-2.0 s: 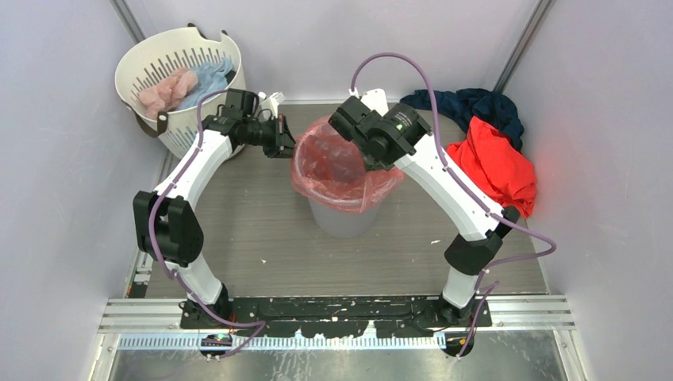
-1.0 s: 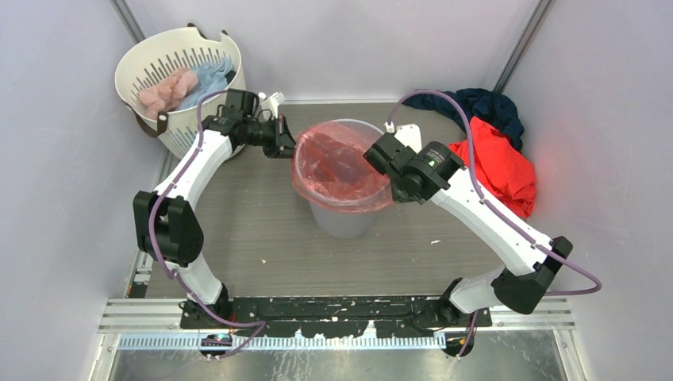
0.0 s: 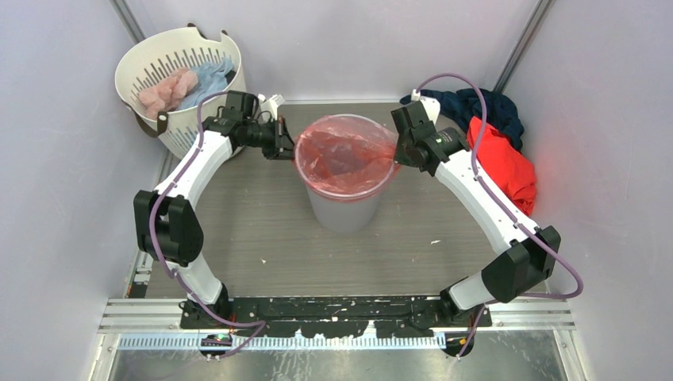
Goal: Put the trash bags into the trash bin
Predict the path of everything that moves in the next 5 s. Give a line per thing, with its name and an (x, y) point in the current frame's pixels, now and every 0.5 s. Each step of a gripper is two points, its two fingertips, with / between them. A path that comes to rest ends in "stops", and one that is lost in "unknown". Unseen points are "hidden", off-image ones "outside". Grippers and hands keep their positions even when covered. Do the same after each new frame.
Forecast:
translucent red trash bag: (345, 160) (343, 167) (336, 178) (323, 190) (329, 192) (333, 193) stops
grey trash bin: (346, 170) (344, 172) (338, 180) (328, 193) (331, 195) stops
robot's left gripper: (304, 158)/(304, 158) (304, 170)/(304, 170) (303, 169)/(303, 169) (297, 175)/(298, 174) (292, 173)/(301, 171) (285, 160)/(296, 157) (263, 162)/(276, 157) (260, 178)/(273, 173) stops
robot's right gripper: (404, 158)/(404, 158) (398, 175)/(398, 175) (387, 196)/(387, 196) (375, 222)/(381, 222) (396, 204)/(419, 205) (390, 175)/(414, 171) (356, 167)/(375, 158) (340, 168)/(357, 158) (334, 174)/(350, 162) (345, 168)/(354, 160) (361, 153)/(362, 153)

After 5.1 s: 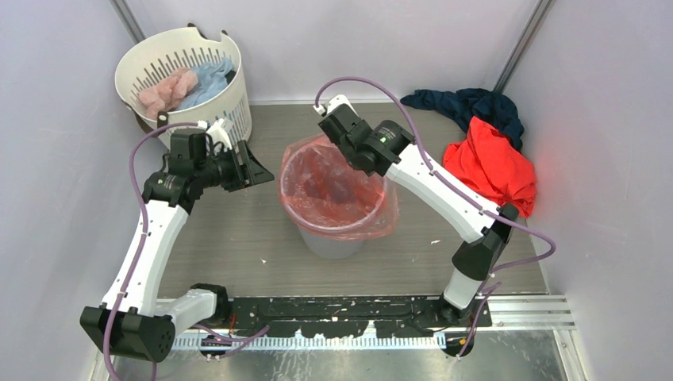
robot's left gripper: (259, 180)/(273, 176) (260, 180)/(273, 176) (260, 180)/(273, 176) (261, 182)/(274, 178) (262, 184)/(274, 180) (268, 188)/(279, 184) (273, 201)/(284, 196) (277, 212)/(287, 207) (274, 217)/(284, 213) (266, 216)/(277, 213) (263, 220)/(275, 217)
robot's right gripper: (365, 151)/(366, 151) (381, 138)/(382, 138) (387, 154)/(388, 153) (389, 177)/(390, 176) (386, 189)/(391, 188) (382, 201)/(385, 201) (379, 203)/(382, 203) (374, 204)/(376, 204) (388, 207)/(401, 209) (385, 218)/(398, 218) (375, 217)/(387, 217)

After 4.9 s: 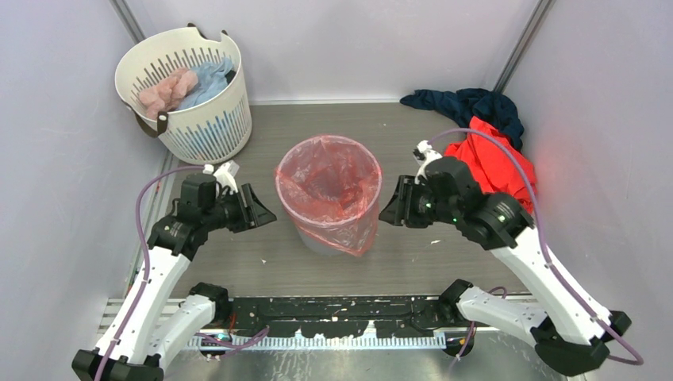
translucent red trash bag: (330, 193) (322, 185) (315, 169) (314, 160) stops
grey trash bin: (328, 193) (320, 186) (313, 175) (312, 168) stops
robot's left gripper: (264, 219)/(275, 216) (263, 221)/(274, 218) (262, 222)/(274, 219) (262, 223)/(274, 220) (264, 220)/(276, 217) (259, 219)/(282, 210) (257, 219)/(279, 212) (249, 218)/(273, 213) (242, 225)/(267, 218) (240, 218)/(267, 208) (244, 212)/(270, 199)
robot's right gripper: (379, 216)/(391, 217) (362, 209)/(374, 210) (360, 173)/(375, 176) (362, 155)/(379, 158) (380, 182)/(399, 187) (352, 198)/(372, 203) (336, 195)/(355, 202) (335, 199)/(347, 205) (365, 202)/(368, 204) (372, 208)/(375, 209) (360, 194)/(373, 198)

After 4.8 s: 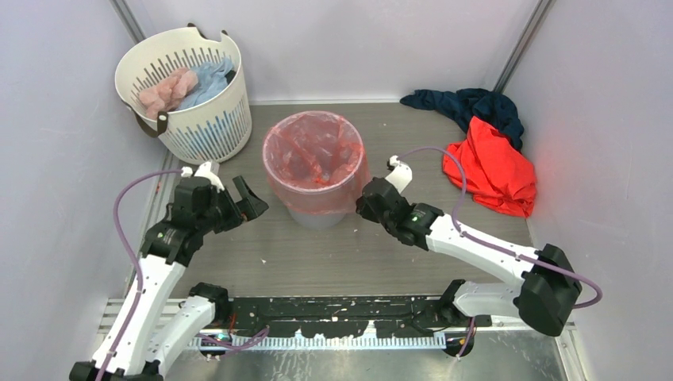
translucent red trash bag: (317, 164) (317, 165) (318, 165) (318, 168) (320, 172) (326, 180) (334, 189) stops
grey trash bin: (314, 167) (314, 167) (314, 167) (315, 170) (316, 176) (321, 184) (328, 192) stops
robot's left gripper: (240, 216)/(267, 204) (247, 205)/(272, 193) (246, 206)/(271, 193) (244, 205)/(268, 192) (241, 206)/(265, 191) (252, 201)/(269, 184) (265, 206)/(273, 191) (269, 196)/(274, 184) (272, 187)/(275, 177) (281, 185)/(282, 180) (281, 186)/(282, 184)
robot's right gripper: (359, 202)/(364, 204) (370, 157)/(393, 162) (362, 151)/(387, 155) (348, 157)/(370, 160) (356, 171)/(359, 171) (362, 176)/(365, 175) (370, 184)/(373, 184) stops

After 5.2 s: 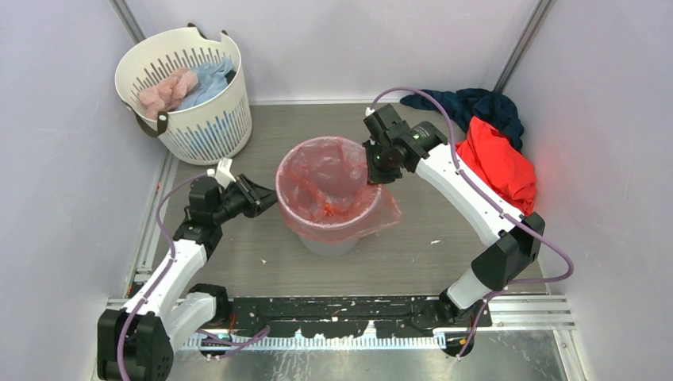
robot's left gripper: (281, 196)/(282, 194) (282, 208)/(283, 206) (283, 212)/(284, 210) (276, 213)/(278, 211) (271, 211)/(273, 209) (266, 199)/(270, 196) (273, 199)/(275, 197) (280, 208)/(282, 206) (278, 212)/(281, 210) stops
robot's right gripper: (369, 184)/(372, 184) (369, 184)/(372, 184) (369, 184)/(373, 184) (365, 159)/(394, 161) (397, 188)/(426, 199) (382, 200)/(401, 213) (380, 203)/(383, 206) (382, 217)/(382, 217) (395, 214)/(404, 221) (400, 224)/(408, 231) (394, 219)/(400, 225)

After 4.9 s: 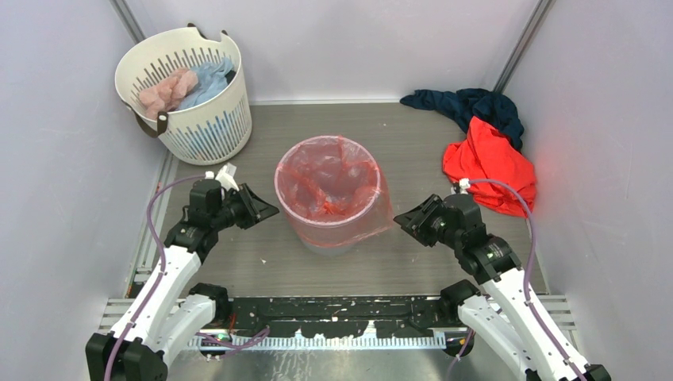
robot's right gripper: (395, 219)/(401, 226) (384, 220)/(391, 227) (382, 215)/(386, 219) (374, 213)/(378, 219) (370, 212)/(371, 214) (368, 216)/(368, 216) (370, 224)/(370, 224) (372, 227)/(381, 236) (360, 228)/(372, 239) (353, 227)/(363, 236) (360, 211)/(370, 223)

